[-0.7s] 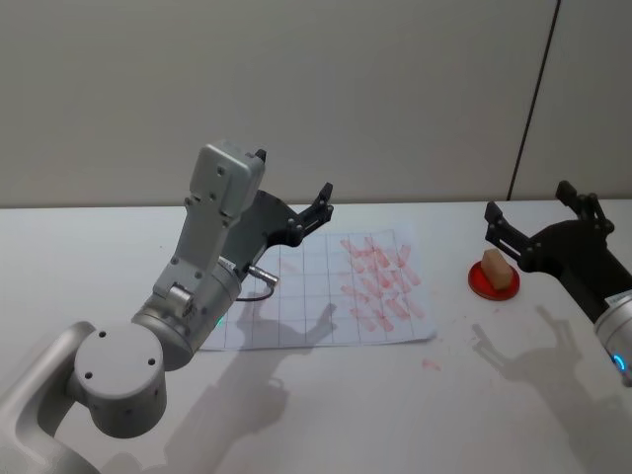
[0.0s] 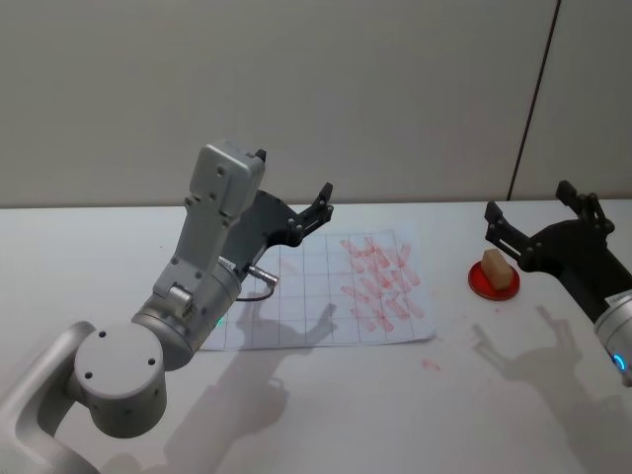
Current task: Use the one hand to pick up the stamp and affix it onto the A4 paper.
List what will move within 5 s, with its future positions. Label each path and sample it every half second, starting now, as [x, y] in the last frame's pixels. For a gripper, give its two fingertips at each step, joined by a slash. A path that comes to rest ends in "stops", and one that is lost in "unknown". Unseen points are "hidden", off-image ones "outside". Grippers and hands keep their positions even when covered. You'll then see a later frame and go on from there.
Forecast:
wooden block stamp: [497, 269] [497, 269] [497, 269] [497, 269] [497, 269] [497, 269] [497, 269] [498, 271] [499, 272] [501, 270] [487, 230]
right gripper: [492, 206]/[564, 186] [499, 217]/[571, 200] [507, 228]/[578, 214] [509, 238]/[576, 227] [501, 249]/[561, 239] [494, 260]/[545, 251] [492, 265]/[534, 258] [493, 267]/[525, 260] [494, 268]/[517, 263] [496, 266]/[515, 262] [484, 227]/[504, 222]

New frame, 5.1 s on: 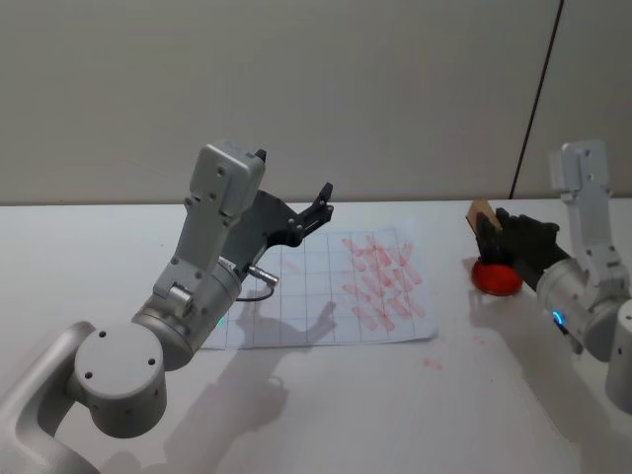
wooden block stamp: [484, 220] [442, 230] [414, 264] [391, 293] [390, 299] [389, 305] [392, 303] [409, 265] [435, 235] [484, 245] [505, 253]
right gripper: [481, 217]/[501, 212] [438, 228]/[458, 222] [409, 262]/[428, 255] [385, 290]/[404, 283] [384, 297]/[403, 290] [384, 304]/[402, 297] [387, 303]/[405, 295] [405, 266]/[424, 259] [431, 236]/[451, 230] [479, 246]/[499, 241] [499, 253]/[519, 249]

